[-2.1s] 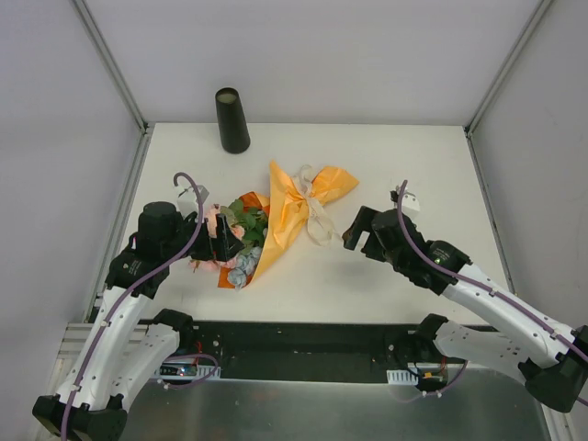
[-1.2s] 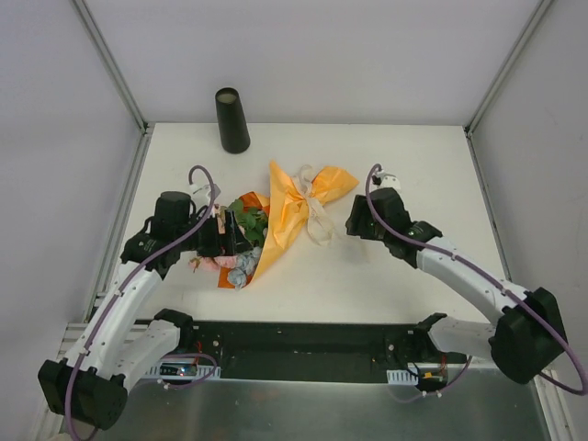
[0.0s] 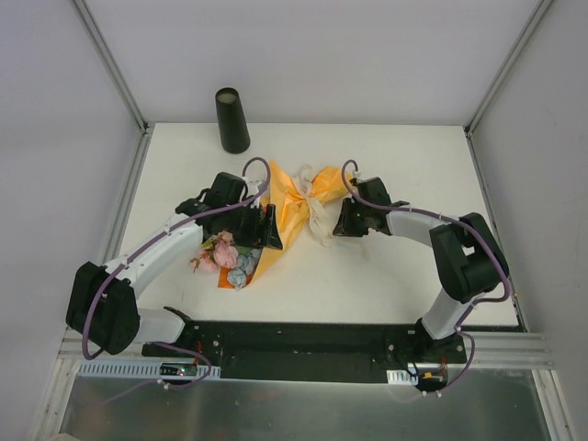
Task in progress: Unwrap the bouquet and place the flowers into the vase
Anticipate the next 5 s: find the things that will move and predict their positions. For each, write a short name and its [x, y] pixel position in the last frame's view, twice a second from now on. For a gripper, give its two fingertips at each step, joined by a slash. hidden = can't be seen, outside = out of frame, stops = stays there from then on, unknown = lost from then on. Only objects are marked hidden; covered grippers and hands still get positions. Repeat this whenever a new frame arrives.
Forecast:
flower bouquet in orange wrapping: [274, 220] [275, 223] [278, 226] [279, 226] [279, 226] [284, 227] [298, 226] stops
cream ribbon: [315, 208] [319, 217] [323, 229] [321, 231] [320, 232] [324, 234] [340, 239] [346, 228] [357, 211] [373, 195] [385, 191]
robot's left gripper: [262, 245]/[282, 245] [252, 238]/[273, 237] [268, 247]/[285, 246] [279, 253]/[295, 251] [275, 258]/[292, 257] [269, 260]/[283, 257] [268, 257]/[281, 255] [268, 256]/[280, 254] stops
robot's right gripper: [334, 232]/[338, 233] [337, 243]/[337, 243] [333, 251]/[333, 251] [324, 261]/[328, 262] [319, 258]/[323, 261] [324, 247]/[324, 247] [360, 220]/[360, 220] [382, 187]/[382, 187] [418, 146]/[418, 146] [451, 114]/[451, 114] [476, 89]/[476, 89]

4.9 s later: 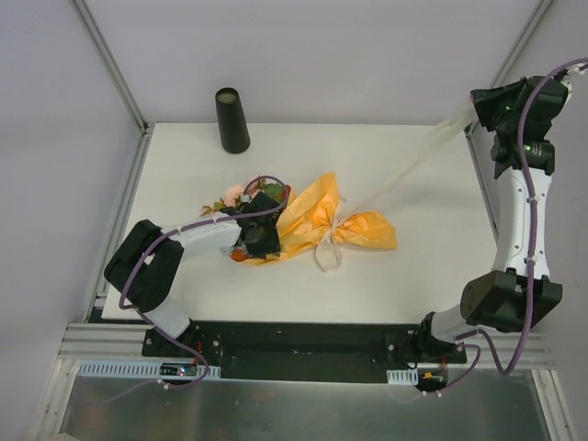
flower bouquet in orange wrapping: [300, 221] [299, 222] [299, 222] [299, 222] [299, 222] [299, 222] [306, 215] [318, 202] [319, 227] stops
cream ribbon: [387, 186] [381, 206] [359, 225] [355, 228] [355, 228] [355, 228] [361, 220] [372, 204] [376, 239] [376, 245] [376, 248]
robot's left gripper: [264, 256]/[276, 254] [263, 255]/[279, 251] [264, 234]/[285, 233] [240, 240]/[270, 248] [225, 235]/[257, 244] [220, 233]/[254, 241] [219, 232]/[252, 240] [217, 231]/[251, 239] [236, 238]/[267, 243] [271, 231]/[294, 235] [279, 235]/[297, 238]
robot's right gripper: [475, 93]/[475, 93] [453, 112]/[457, 124] [410, 184]/[428, 208] [349, 224]/[366, 232] [322, 215]/[337, 217] [324, 219]/[334, 219] [334, 217]/[334, 217] [351, 178]/[351, 178] [362, 220]/[364, 221] [359, 225]/[370, 230] [338, 246]/[349, 250]

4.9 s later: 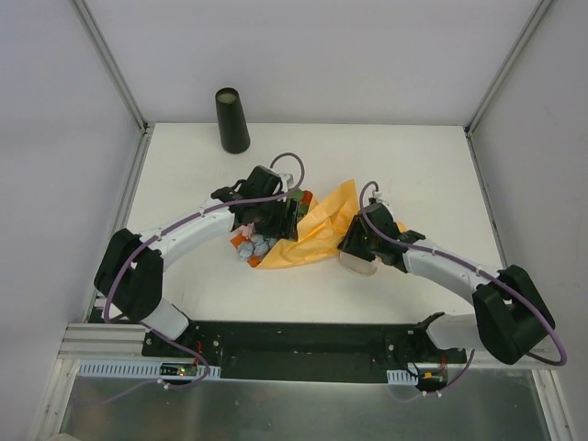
cream ribbon: [376, 248] [374, 247] [370, 236] [374, 232] stops
robot's left gripper: [279, 235]/[297, 238] [288, 238]/[291, 239] [282, 240]/[283, 240] [278, 242]/[278, 242] [275, 243]/[276, 243] [272, 245]/[278, 245] [263, 234]/[281, 235] [265, 239]/[281, 240] stops
robot's right gripper: [340, 247]/[350, 251] [338, 245]/[340, 246] [349, 234]/[349, 234] [354, 201]/[354, 201] [385, 167]/[385, 167] [377, 148]/[386, 153] [370, 202]/[378, 209] [348, 222]/[353, 227] [344, 236]/[348, 239] [340, 239]/[344, 241] [337, 238]/[342, 241]

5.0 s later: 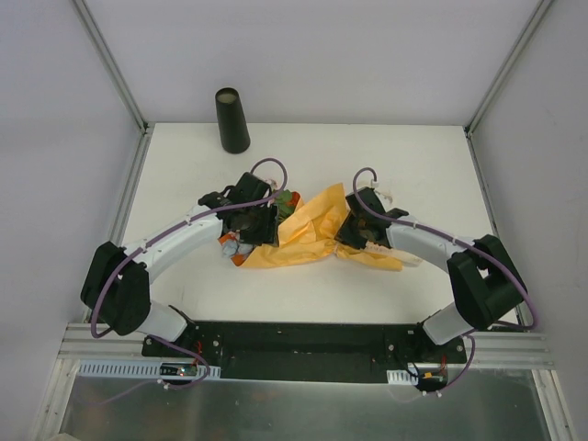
flower bouquet in orange wrapping: [305, 231] [304, 232] [303, 228] [297, 226] [290, 226] [288, 225] [289, 224] [290, 223] [286, 225] stops
cream ribbon: [372, 229] [371, 230] [369, 228] [365, 226] [360, 225] [360, 223] [361, 222] [361, 221] [358, 223] stops
robot's left gripper: [264, 243]/[278, 244] [264, 244]/[278, 244] [262, 246]/[274, 246] [259, 250]/[268, 250] [262, 228]/[281, 228] [266, 229]/[270, 229] [269, 229]/[270, 229] [270, 229]/[270, 229] [268, 232]/[269, 232] stops
robot's right gripper: [337, 237]/[342, 241] [335, 240]/[340, 243] [337, 240]/[337, 240] [331, 228]/[331, 228] [325, 224]/[325, 224] [325, 222]/[325, 222] [331, 219]/[331, 219] [332, 211]/[332, 211] [326, 211]/[327, 213] [340, 212]/[341, 213] [332, 219]/[335, 222]

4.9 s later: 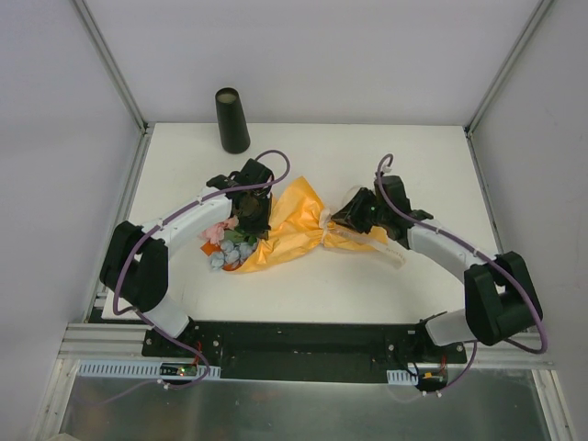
cream ribbon: [356, 227] [356, 229] [358, 228] [356, 223] [351, 217] [360, 202] [397, 170] [435, 154] [428, 180] [416, 195] [422, 184]
robot's left gripper: [267, 237]/[268, 237] [267, 237]/[268, 237] [266, 238]/[267, 238] [262, 237]/[263, 237] [258, 239]/[259, 239] [258, 239]/[259, 239] [259, 241]/[260, 241] [262, 240]/[263, 240] [265, 237]/[268, 237] [256, 228]/[273, 230] [238, 224]/[266, 229]
robot's right gripper: [333, 217]/[337, 221] [326, 228]/[329, 231] [327, 228]/[327, 228] [339, 216]/[339, 216] [357, 201]/[357, 201] [401, 159]/[401, 159] [499, 73]/[499, 73] [555, 7]/[555, 7] [437, 131]/[438, 132] [416, 195]/[424, 211] [412, 224]/[418, 242]

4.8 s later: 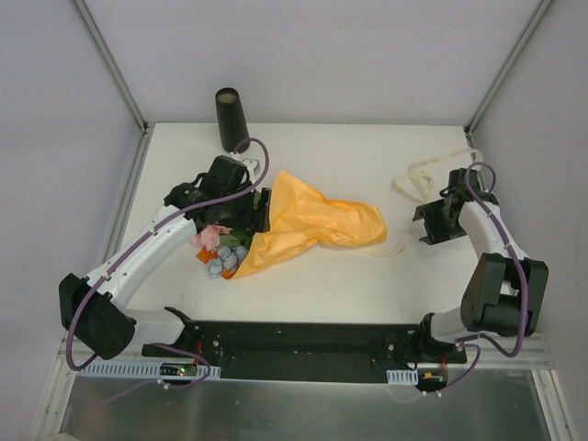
cream ribbon: [424, 187] [419, 177] [415, 167] [411, 156] [399, 146] [397, 147] [395, 146] [386, 141] [376, 136] [375, 140] [378, 142]
robot's left gripper: [241, 223]/[269, 227] [233, 222]/[262, 228] [227, 218]/[257, 223] [226, 218]/[257, 224] [224, 219]/[255, 224] [223, 219]/[254, 224] [220, 218]/[252, 223] [220, 218]/[251, 223] [220, 218]/[251, 223] [218, 219]/[251, 224] [231, 204]/[260, 205]
robot's right gripper: [415, 221]/[422, 239] [401, 231]/[409, 249] [404, 235]/[404, 235] [391, 118]/[391, 118] [399, 135]/[408, 148] [398, 139]/[407, 158] [403, 136]/[404, 144] [375, 131]/[375, 131] [369, 74]/[369, 74] [420, 115]/[420, 124] [426, 142]/[432, 165]

